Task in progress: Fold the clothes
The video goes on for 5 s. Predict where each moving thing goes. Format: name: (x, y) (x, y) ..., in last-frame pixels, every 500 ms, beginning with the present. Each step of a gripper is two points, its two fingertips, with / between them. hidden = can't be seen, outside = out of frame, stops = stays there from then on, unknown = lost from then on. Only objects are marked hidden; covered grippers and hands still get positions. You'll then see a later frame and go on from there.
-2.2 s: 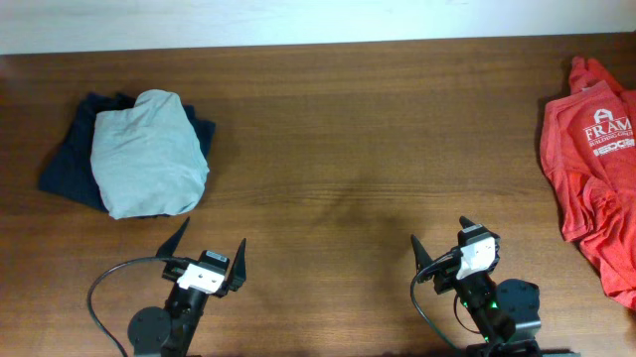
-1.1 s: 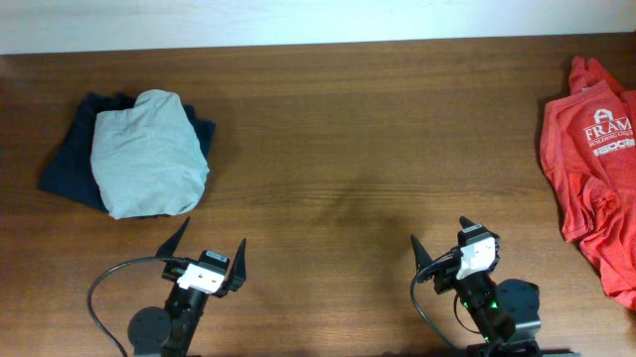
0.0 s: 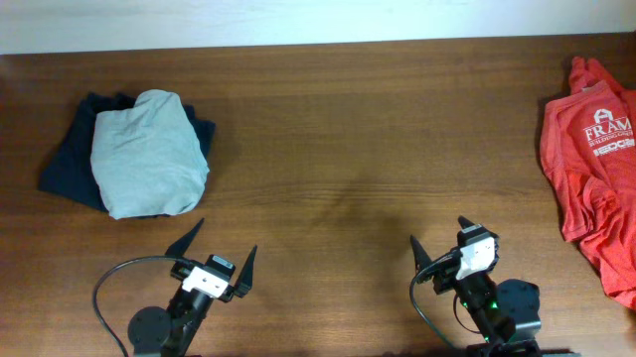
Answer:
red T-shirt with white FRAM logo: (602, 183) (602, 183) (602, 183) (602, 183) (602, 183) (596, 183) (566, 183) (494, 205) (471, 210) (457, 212) (457, 212)
robot's left gripper: (201, 221)/(251, 245) (192, 207)/(244, 228) (182, 148)/(233, 160) (193, 158)/(240, 165) (192, 158)/(239, 164) (191, 158)/(238, 164) (190, 154)/(237, 161) (178, 154)/(229, 160) (175, 150)/(226, 156) (221, 153)/(266, 167) (296, 172)/(324, 199)
robot's right gripper: (413, 237)/(459, 219) (425, 219)/(475, 203) (425, 176)/(476, 170) (509, 149)/(552, 177) (558, 179)/(590, 212) (556, 187)/(556, 187) (473, 136)/(473, 136) (305, 191)/(305, 191) (262, 262)/(269, 249) (291, 196)/(318, 168) (436, 143)/(482, 148)

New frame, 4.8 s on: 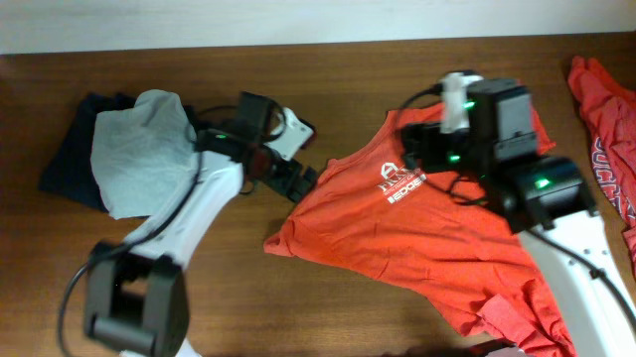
red T-shirt with white FRAM logo: (457, 212) (457, 212) (414, 206) (372, 199) (361, 187) (371, 172) (381, 157) (383, 154) (375, 152) (351, 148) (331, 145)
robot's left gripper: (278, 160)/(313, 185) (315, 185)/(323, 194) (253, 178)/(253, 178) (209, 186)/(210, 186) (202, 183)/(213, 181) (197, 164)/(213, 161) (217, 158)/(244, 158) (273, 138)/(298, 154) (283, 157)/(283, 158) (215, 149)/(215, 149) (203, 148)/(216, 145)
robot's right gripper: (405, 134)/(452, 130) (443, 144)/(488, 152) (443, 145)/(489, 153) (430, 189)/(470, 199) (433, 199)/(461, 204) (461, 149)/(462, 149) (451, 111)/(498, 112) (422, 153)/(464, 161) (416, 154)/(455, 163) (426, 151)/(469, 159) (430, 190)/(467, 202)

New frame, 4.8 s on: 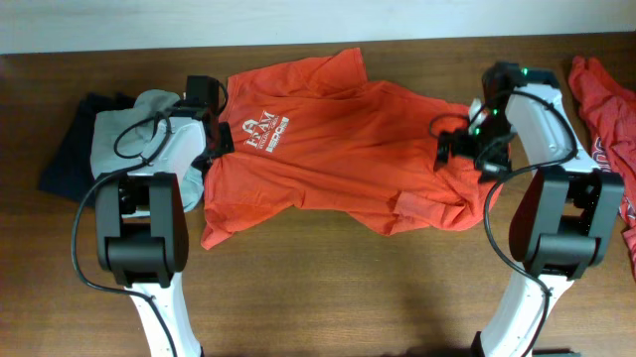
robot's left gripper: (210, 150)/(211, 150) (203, 149)/(220, 146) (203, 141)/(232, 138) (212, 146)/(240, 143) (208, 140)/(233, 139) (188, 130)/(217, 130) (188, 142)/(217, 142) (167, 138)/(197, 138) (139, 182)/(174, 181) (173, 208)/(203, 208) (207, 244)/(237, 244)
robot's right gripper: (434, 172)/(477, 184) (447, 190)/(452, 192) (453, 136)/(482, 149) (416, 154)/(449, 165) (409, 173)/(421, 175) (431, 163)/(443, 165) (434, 158)/(460, 163) (402, 173)/(432, 177) (432, 184)/(433, 184) (507, 181)/(507, 181) (515, 186)/(516, 186)

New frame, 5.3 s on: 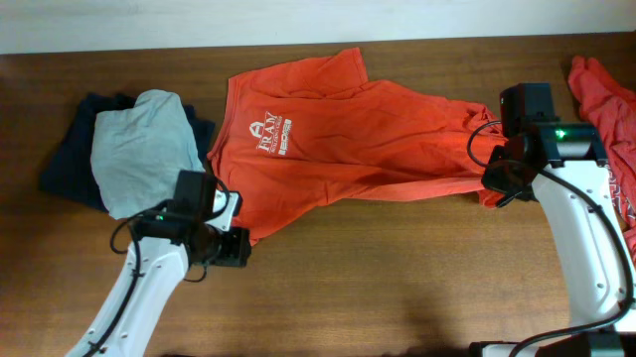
red T-shirt with white FRAM logo: (337, 144) (337, 144) (342, 149) (346, 154) (348, 153) (350, 149) stops
robot's left gripper: (221, 250)/(248, 251) (231, 240)/(251, 241) (240, 224)/(240, 224) (199, 196)/(199, 196) (196, 185)/(196, 185) (205, 147)/(208, 147) (215, 141)/(219, 141) (239, 180)/(260, 183) (259, 189)/(277, 198) (266, 195)/(266, 195) (257, 169)/(266, 173)
robot's right gripper: (516, 185)/(516, 186) (515, 184)/(515, 184) (514, 183)/(515, 184) (516, 194)/(518, 195) (512, 192)/(512, 192) (494, 152)/(495, 153) (506, 156)/(506, 157) (495, 165)/(501, 169) (492, 170)/(499, 174) (491, 170)/(500, 175) (483, 177)/(495, 183)

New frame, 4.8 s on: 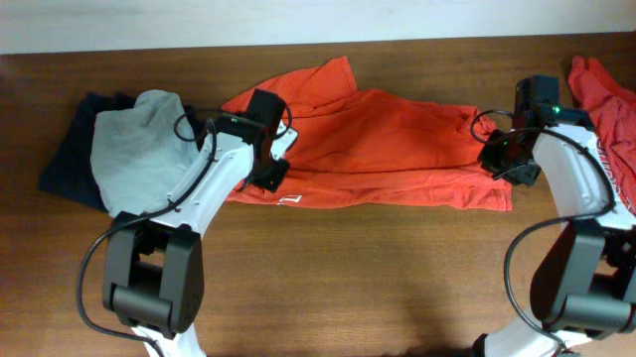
robot's left gripper: (264, 179)/(264, 179) (256, 176)/(270, 183) (285, 188)/(295, 197) (276, 185)/(276, 185) (271, 170)/(271, 170) (266, 168)/(266, 168) (266, 168)/(266, 168) (264, 169)/(264, 169) (257, 147)/(257, 147) stops
robot's right gripper: (489, 168)/(500, 174) (480, 180)/(492, 186) (480, 180)/(492, 186) (480, 180)/(492, 186) (468, 165)/(488, 173) (459, 181)/(486, 194) (468, 181)/(479, 187) (490, 185)/(491, 185) (481, 162)/(503, 176) (460, 181)/(479, 195) (467, 185)/(469, 187)

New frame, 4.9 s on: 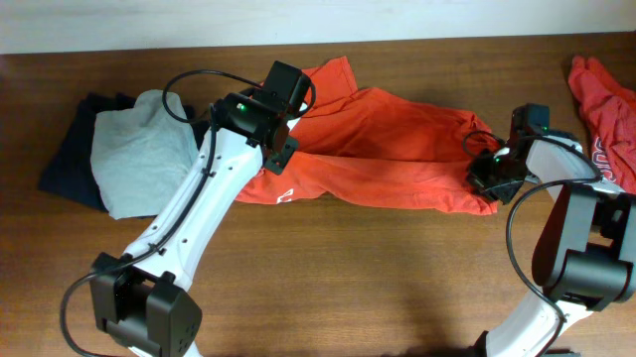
red T-shirt with white FRAM logo: (352, 145) (353, 143) (353, 142) (351, 155) (350, 160) (350, 160) (350, 160) (350, 160) (353, 161) (348, 178) (349, 172)
robot's left gripper: (257, 147)/(257, 147) (256, 149)/(256, 149) (241, 165)/(241, 165) (227, 192)/(227, 192) (231, 198)/(250, 205) (214, 228)/(245, 223) (224, 217)/(250, 213) (238, 226)/(238, 226) (212, 209)/(212, 209) (195, 246)/(195, 246) (210, 206)/(210, 206)
robot's right gripper: (464, 184)/(471, 191) (477, 175)/(477, 175) (518, 165)/(518, 165) (533, 179)/(533, 179) (539, 183)/(540, 183) (539, 183)/(539, 183) (539, 182)/(539, 182) (539, 182)/(539, 182) (538, 190)/(538, 190) (531, 227)/(531, 228) (518, 206)/(519, 206)

